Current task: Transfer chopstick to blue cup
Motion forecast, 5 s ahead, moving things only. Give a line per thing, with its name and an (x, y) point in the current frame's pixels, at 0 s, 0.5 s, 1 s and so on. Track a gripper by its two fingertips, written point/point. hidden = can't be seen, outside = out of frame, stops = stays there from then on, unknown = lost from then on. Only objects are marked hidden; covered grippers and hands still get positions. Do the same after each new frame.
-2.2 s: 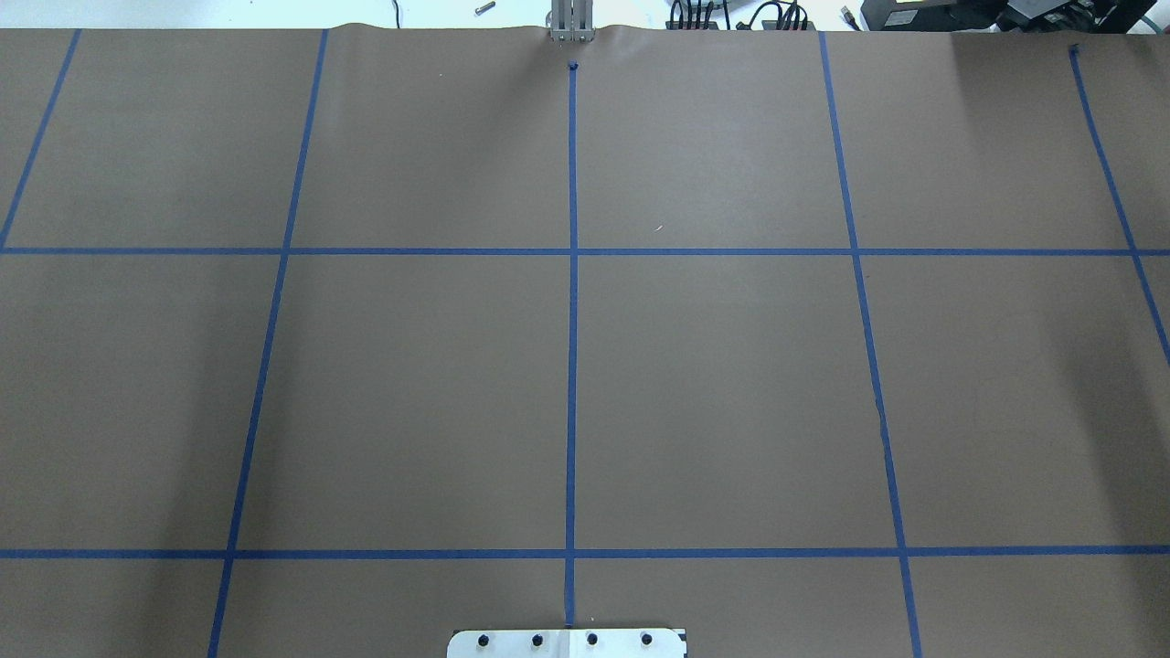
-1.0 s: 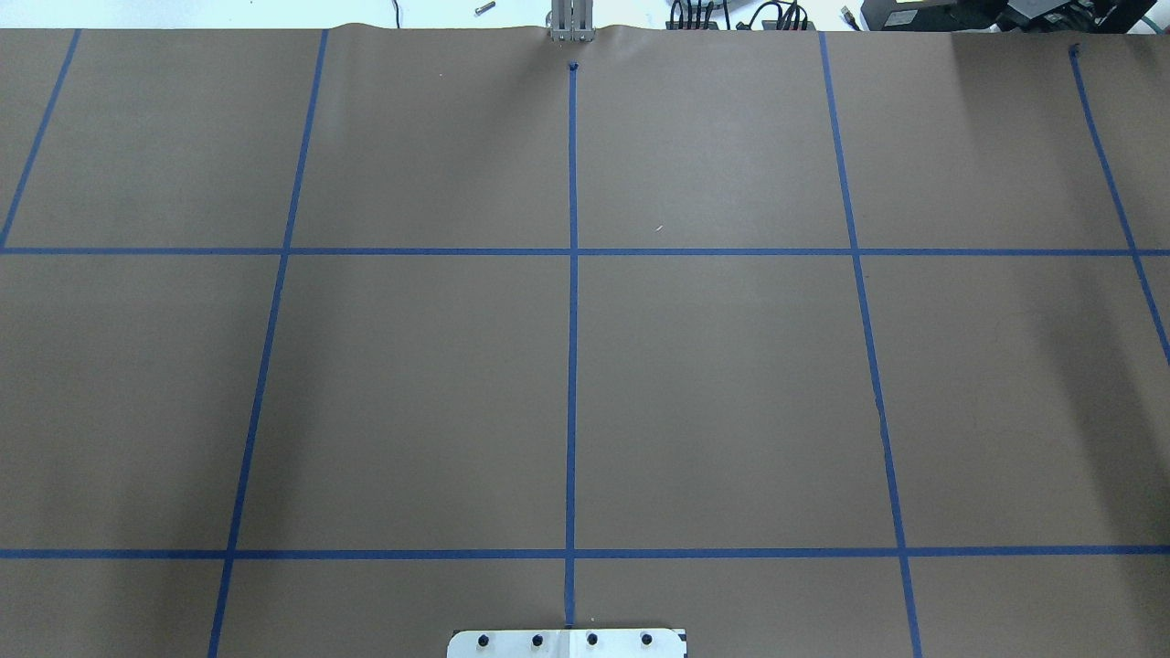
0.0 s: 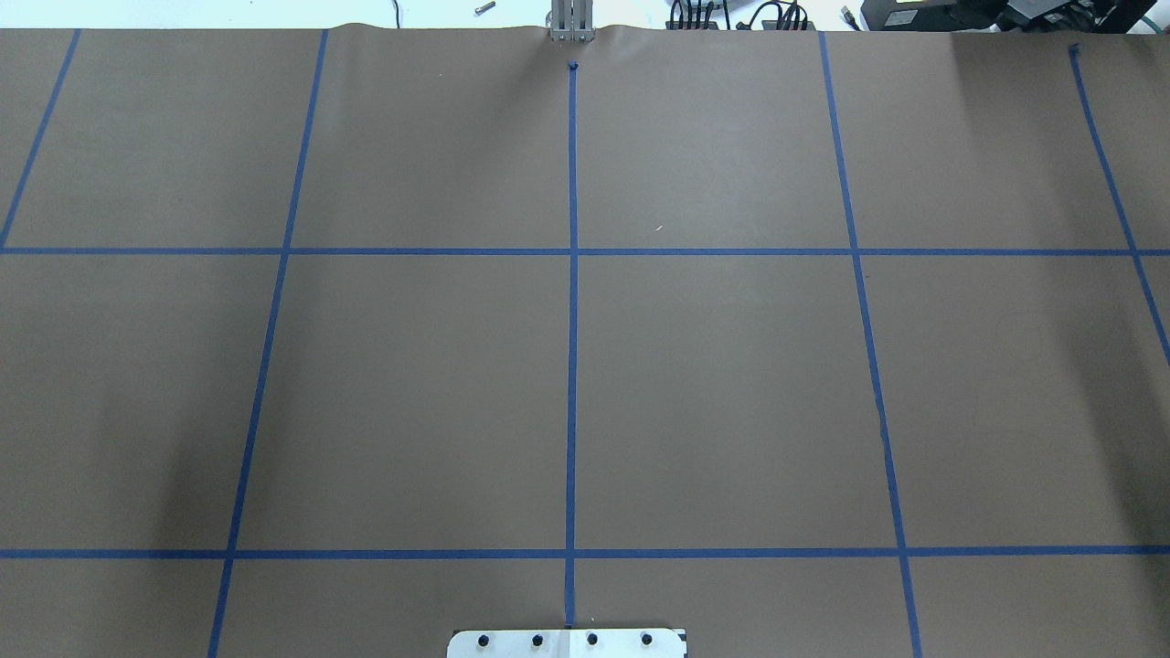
blue cup: hidden hidden hidden hidden hidden hidden hidden (104, 260) (247, 260) (388, 286) (455, 310)
left gripper: outside outside outside outside outside outside outside (73, 252)/(82, 239) (231, 247)/(238, 234) (384, 271)/(390, 258) (456, 295)/(461, 282)

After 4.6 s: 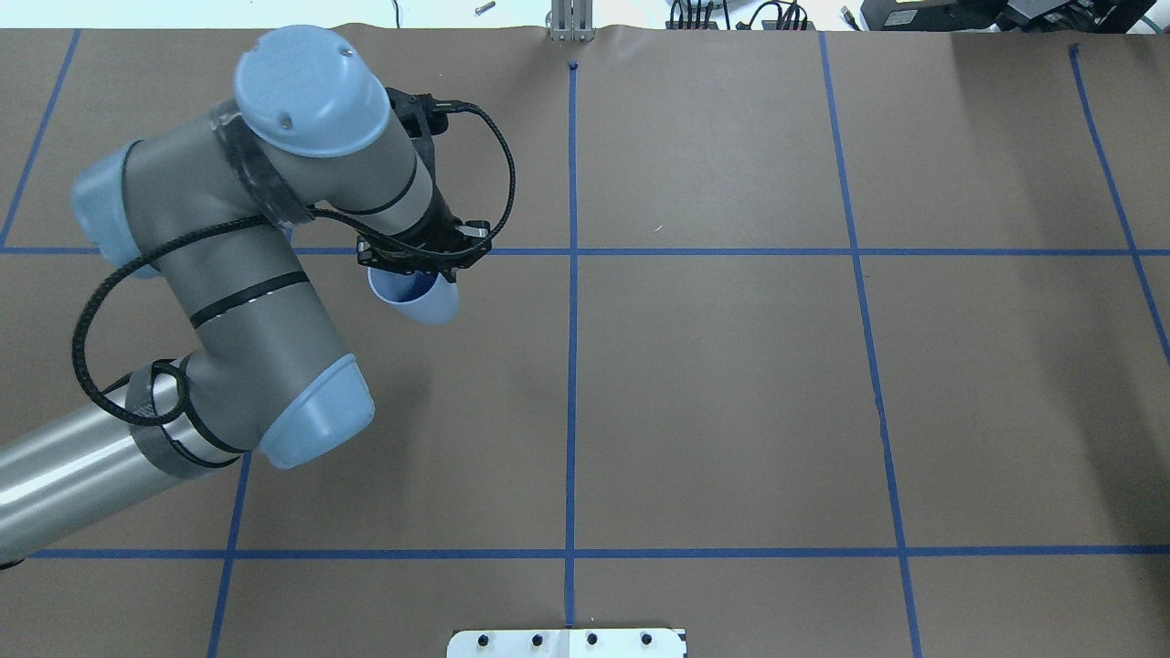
blue cup: (413, 291) (464, 314) (515, 337) (565, 360) (574, 367) stops
left gripper: (411, 276)/(417, 263) (466, 299)/(471, 286) (520, 321)/(525, 309) (574, 344)/(580, 331) (581, 351)/(587, 337) (578, 353)/(592, 325) (445, 271)/(459, 247) (310, 189)/(324, 168) (113, 120)/(125, 102) outside outside

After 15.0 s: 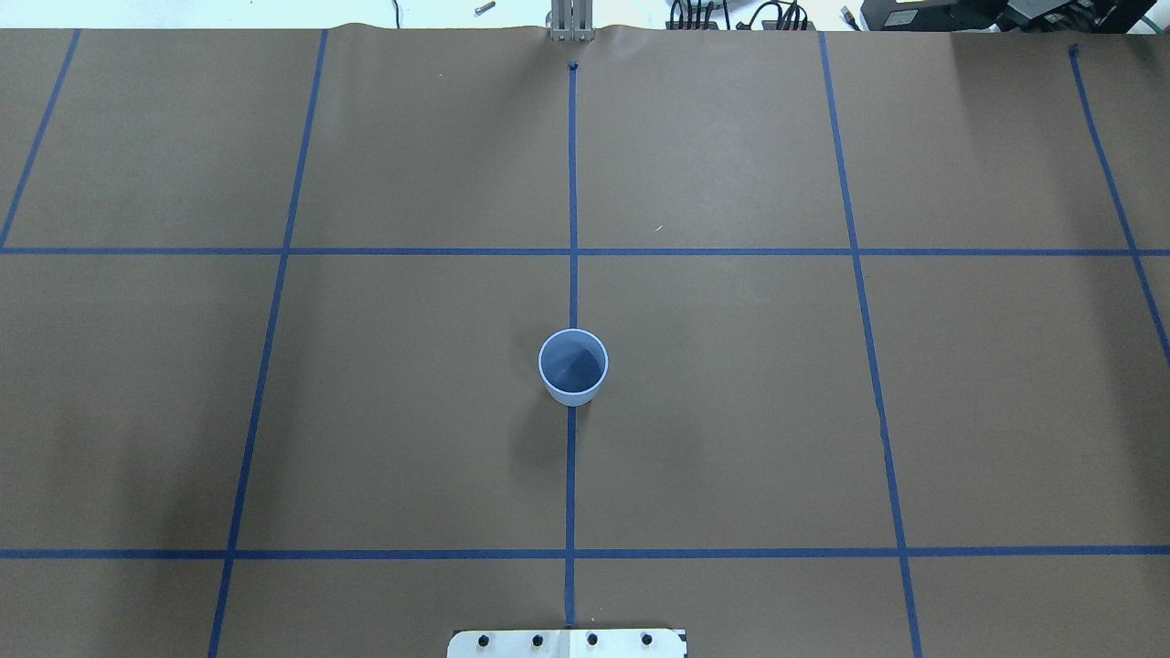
pink chopstick: hidden hidden hidden (848, 143) (702, 185) (627, 237) (616, 284) (606, 307) (592, 317) stops
right gripper: outside outside outside (909, 66)/(920, 77) (745, 108)/(759, 117) (652, 161)/(669, 168) (629, 214)/(646, 218) (613, 243)/(630, 246) (596, 258)/(612, 260) (582, 264)/(604, 267) (574, 258)/(612, 263)

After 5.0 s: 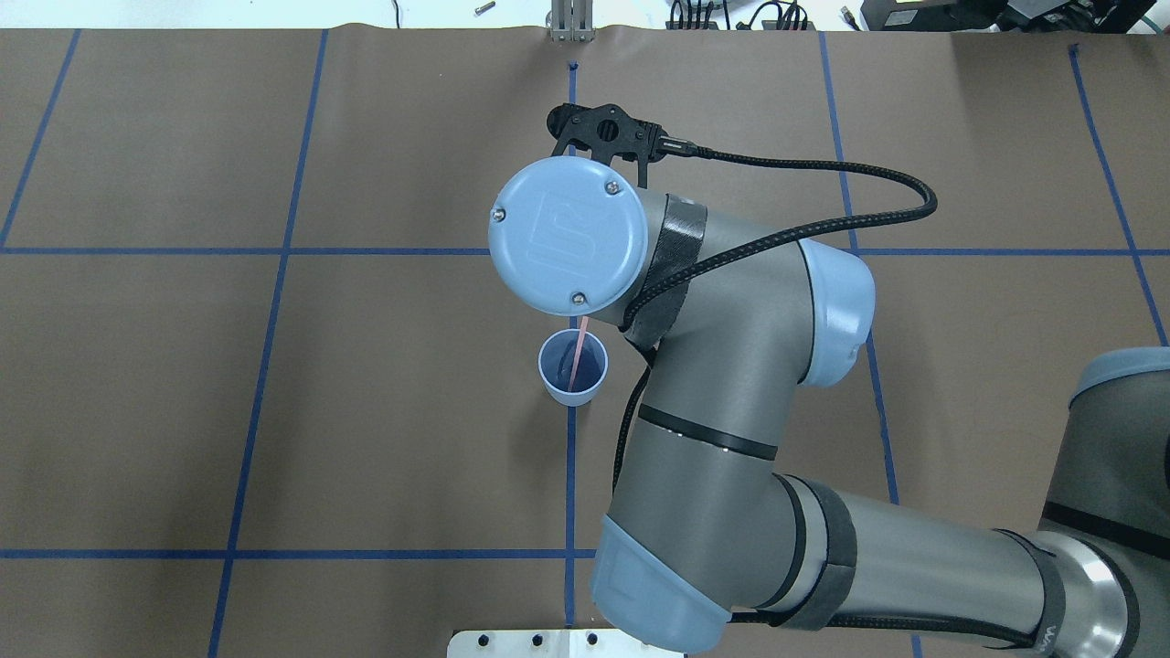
right gripper: (574, 258)/(612, 263) (661, 163)/(698, 175) (846, 40)/(875, 54) (978, 29)/(1004, 46) outside outside outside outside outside outside outside

